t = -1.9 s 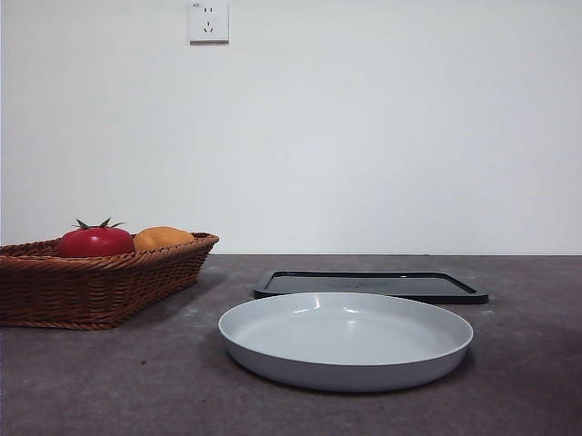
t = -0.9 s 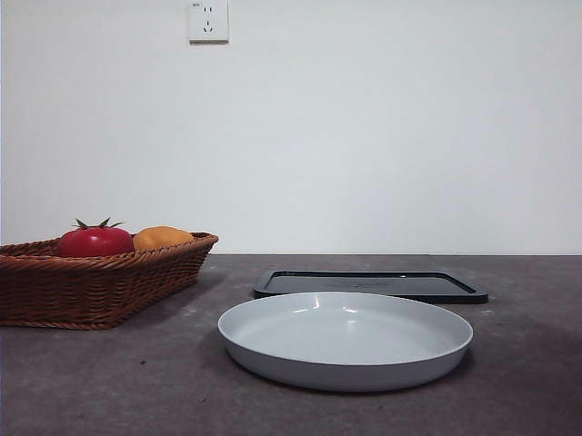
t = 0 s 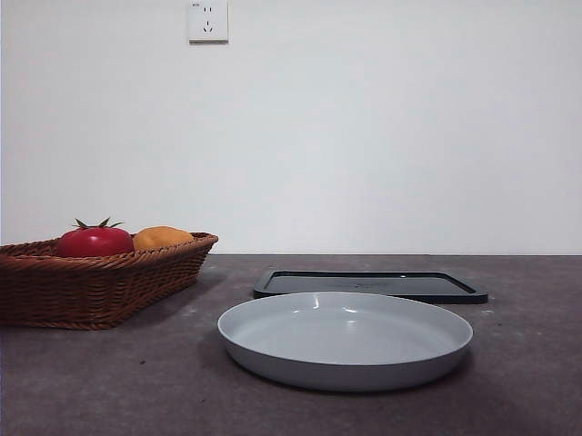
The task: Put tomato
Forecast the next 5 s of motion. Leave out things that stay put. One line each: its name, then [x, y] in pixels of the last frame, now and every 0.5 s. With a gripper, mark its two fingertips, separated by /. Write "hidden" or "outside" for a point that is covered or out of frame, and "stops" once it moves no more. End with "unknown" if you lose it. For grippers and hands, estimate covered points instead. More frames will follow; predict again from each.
red tomato: [96, 259] [96, 259] [96, 259] [96, 259] [96, 259] [96, 259] [95, 259] [90, 247] [136, 181] [295, 205] [340, 277]
left gripper: outside outside outside [45, 30]/[51, 25] [21, 64]/[85, 25] [43, 158]/[121, 130] [65, 246]/[139, 238] [65, 265]/[128, 264] [112, 197]/[184, 204] [269, 223]/[352, 234] [312, 292]/[398, 313]

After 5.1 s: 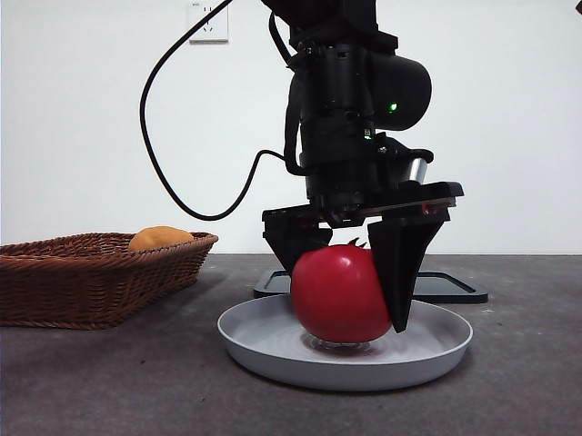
red tomato: [342, 294] [309, 283] [291, 283] [285, 283] [285, 283] [285, 283] [285, 283] [285, 283] [302, 271] [337, 241] [354, 242]
left gripper: [314, 309]/[400, 332] [268, 283]/[356, 278] outside outside outside outside outside outside outside outside outside
right gripper: [577, 8]/[580, 14] [577, 8]/[580, 14] [577, 8]/[580, 14] [577, 9]/[580, 14] outside [344, 62]/[422, 110] [250, 234]/[327, 243] [239, 283]/[317, 284] [262, 285]/[323, 282] [305, 251]/[356, 249] [324, 249]/[372, 249]

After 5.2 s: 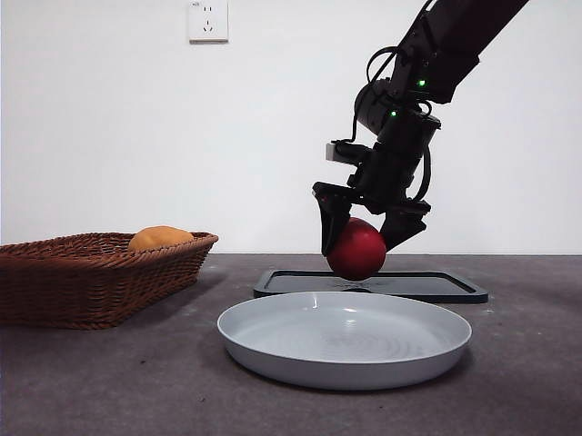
right gripper: [325, 256]/[375, 257] [332, 172]/[391, 184] outside outside outside outside outside outside outside outside outside

